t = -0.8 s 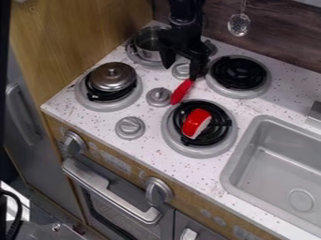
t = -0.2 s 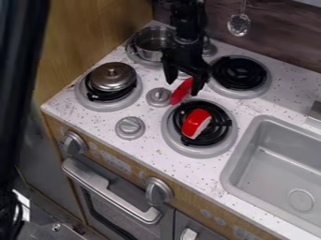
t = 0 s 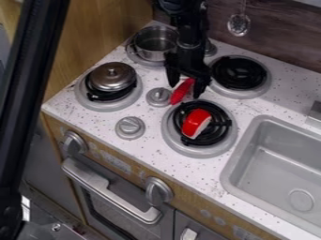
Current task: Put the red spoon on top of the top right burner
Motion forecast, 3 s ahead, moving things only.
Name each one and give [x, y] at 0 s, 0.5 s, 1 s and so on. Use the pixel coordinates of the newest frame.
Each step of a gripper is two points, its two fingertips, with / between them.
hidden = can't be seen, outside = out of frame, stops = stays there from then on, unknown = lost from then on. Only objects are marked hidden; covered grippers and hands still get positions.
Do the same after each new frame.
red-handled spoon: [190, 82] [190, 82] [191, 82] [214, 77] [238, 72] [247, 72] [247, 74]
black robot gripper: [173, 87]/[196, 98] [176, 87]/[197, 97] [182, 90]/[192, 95] [207, 82]/[217, 88] [232, 75]/[242, 80] [234, 77]/[248, 85] [221, 86]/[241, 99]

